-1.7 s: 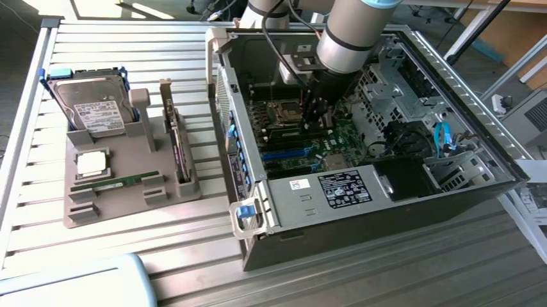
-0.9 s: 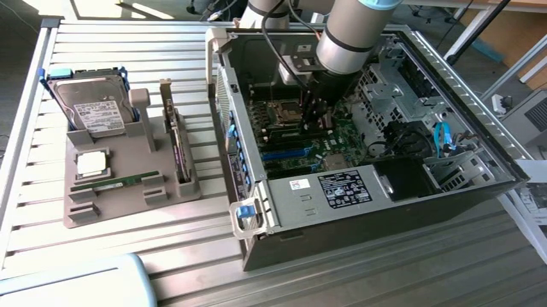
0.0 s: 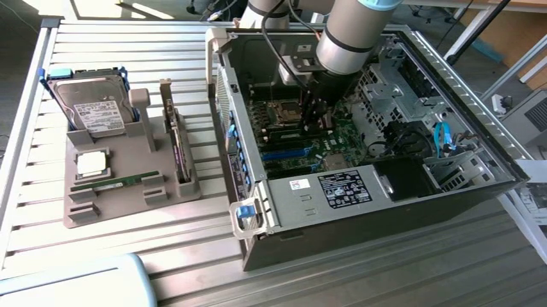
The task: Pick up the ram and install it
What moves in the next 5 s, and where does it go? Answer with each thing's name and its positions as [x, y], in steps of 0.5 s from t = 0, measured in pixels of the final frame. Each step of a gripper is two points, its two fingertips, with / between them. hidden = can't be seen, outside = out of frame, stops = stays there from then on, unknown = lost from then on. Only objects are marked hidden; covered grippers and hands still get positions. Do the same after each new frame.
black robot gripper: [302, 132]/[306, 132] [302, 130]/[307, 130] [303, 129]/[307, 129] [303, 125]/[307, 125] [307, 123]/[311, 123] [317, 122]/[321, 122] [328, 121]/[332, 121] [334, 121]/[338, 121] stops

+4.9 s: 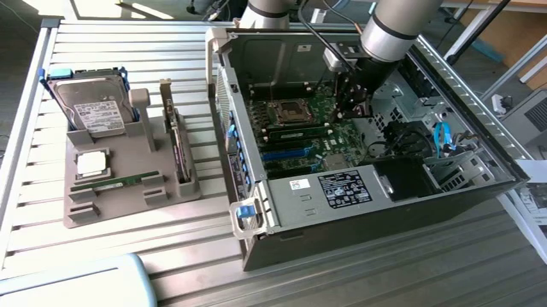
black robot gripper: [334, 122]/[338, 122] [332, 124]/[336, 124] [330, 126]/[334, 126] [329, 128]/[333, 128] [324, 127]/[328, 127] [319, 126]/[324, 126] [314, 125]/[319, 125] [310, 124]/[314, 124] [298, 125]/[302, 125] [285, 127]/[289, 127] [281, 130]/[286, 130]

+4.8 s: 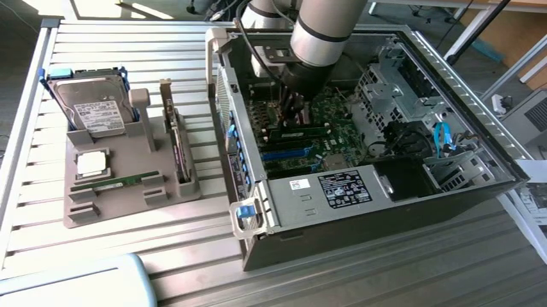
black robot gripper: [282, 129]/[286, 129] [281, 131]/[285, 131] [279, 132]/[284, 132] [279, 133]/[283, 133] [279, 133]/[283, 133] [280, 130]/[284, 130] [285, 127]/[289, 127] [294, 126]/[298, 126] [306, 126]/[310, 126] [317, 125]/[321, 125] [322, 121]/[326, 121]

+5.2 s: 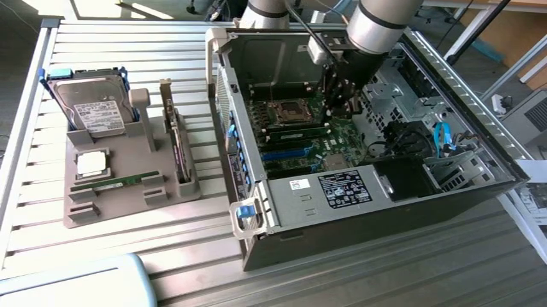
black robot gripper: [324, 119]/[328, 119] [328, 111]/[332, 111] [332, 103]/[337, 103] [336, 95]/[341, 95] stops

